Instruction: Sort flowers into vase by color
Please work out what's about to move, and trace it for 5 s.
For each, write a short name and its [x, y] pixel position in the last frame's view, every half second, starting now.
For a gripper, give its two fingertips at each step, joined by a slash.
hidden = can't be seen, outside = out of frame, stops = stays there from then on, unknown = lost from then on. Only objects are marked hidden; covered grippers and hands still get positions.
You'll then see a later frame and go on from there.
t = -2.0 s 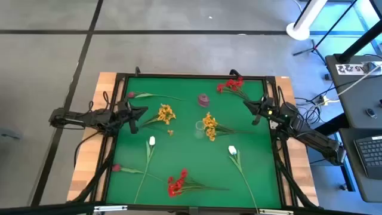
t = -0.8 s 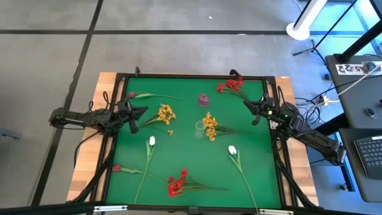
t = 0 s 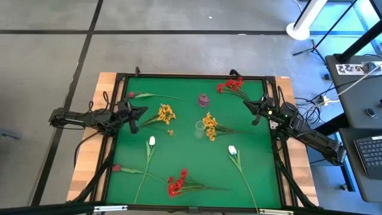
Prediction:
robot's right gripper: [243, 103]/[243, 102] [243, 103]/[243, 102] [243, 103]/[243, 102] [243, 103]/[243, 102] [243, 103]/[243, 102] [243, 103]/[243, 102] [244, 102]/[244, 101] [258, 93]/[258, 93] [242, 90]/[242, 90] [236, 105]/[236, 105] [232, 114]/[232, 113]

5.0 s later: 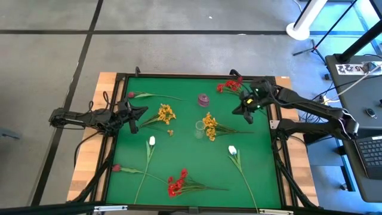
yellow flower bunch: [217, 127] [217, 127] [217, 127] [218, 125] [222, 120] [224, 105] [223, 95] [214, 97] [204, 101] [201, 104] [203, 106]
robot's right gripper: [232, 114]/[232, 113] [229, 128]/[230, 120] [229, 134]/[230, 126] [228, 132]/[229, 127] [233, 127]/[234, 126] [232, 115]/[232, 115] [216, 102]/[216, 102] [202, 110]/[202, 109] [200, 114]/[199, 113] [198, 116]/[198, 113] [199, 120]/[199, 114]

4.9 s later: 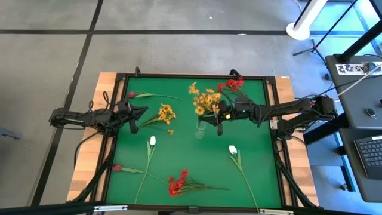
yellow flower bunch: [204, 104] [203, 112] [206, 116] [209, 120] [209, 124] [208, 128] stops
white tulip: [240, 168] [240, 168] [240, 168] [240, 168] [240, 168] [240, 168] [240, 168] [240, 168] [242, 166] [241, 161] [234, 152]
robot's right gripper: [199, 119]/[198, 114] [202, 125]/[202, 116] [214, 125]/[214, 114] [231, 128]/[233, 119] [242, 153]/[247, 146] [239, 156]/[244, 149] [239, 167]/[244, 159] [236, 168]/[242, 160] [240, 164]/[243, 159] [237, 159]/[238, 158] [230, 155]/[230, 154]

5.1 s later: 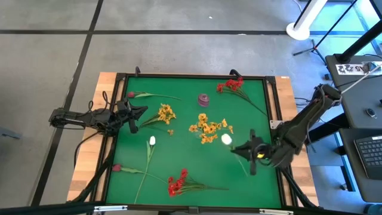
white tulip: [233, 150] [235, 125] [238, 99] [225, 91] [214, 95] [211, 97] [206, 101] [202, 104] [199, 106] stops
robot's right gripper: [231, 150]/[231, 149] [238, 121]/[238, 121] [235, 94]/[235, 94] [219, 92]/[219, 91] [211, 97]/[211, 97] [206, 101]/[206, 101] [202, 105]/[202, 104] [202, 106]/[202, 106] [202, 112]/[201, 107] [210, 112]/[210, 101] [230, 85]/[237, 78]

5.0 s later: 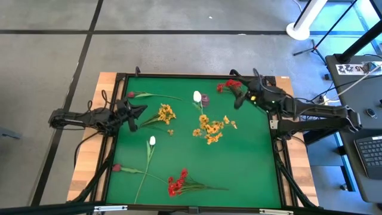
red flower bunch: [236, 90] [236, 90] [236, 90] [236, 90] [235, 91] [235, 92] [235, 93] [235, 93] [232, 81] [224, 60] [206, 68]
robot's right gripper: [230, 85]/[237, 78] [237, 87]/[245, 83] [240, 97]/[247, 92] [244, 100]/[251, 96] [243, 99]/[249, 96] [240, 101]/[245, 98] [241, 101]/[246, 98] [240, 103]/[243, 101] [239, 99]/[239, 99] [224, 72]/[224, 72] [206, 76]/[206, 75]

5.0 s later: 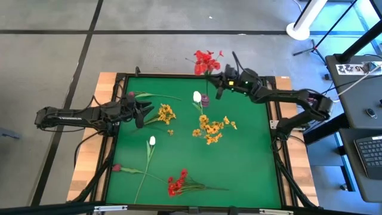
red flower bunch: [206, 68] [201, 72] [201, 72] [197, 75] [192, 78] stops
yellow flower bunch: [161, 118] [161, 118] [161, 118] [161, 118] [161, 118] [161, 118] [161, 118] [163, 108] [163, 94] [162, 92] [164, 107]
robot's left gripper: [152, 104]/[154, 108] [152, 105]/[154, 109] [151, 105]/[154, 110] [151, 106]/[154, 110] [151, 106]/[153, 110] [153, 117]/[156, 121] [148, 121]/[151, 125] [152, 115]/[153, 116] [157, 101]/[157, 101] [159, 98]/[159, 98] [171, 115]/[171, 115]
robot's right gripper: [206, 76]/[206, 75] [202, 80]/[202, 80] [202, 82]/[202, 81] [206, 89]/[207, 84] [218, 92]/[221, 86] [223, 92]/[226, 86] [220, 99]/[221, 92] [220, 100]/[221, 92] [220, 100]/[221, 92] [224, 93]/[226, 85] [225, 92]/[227, 85]

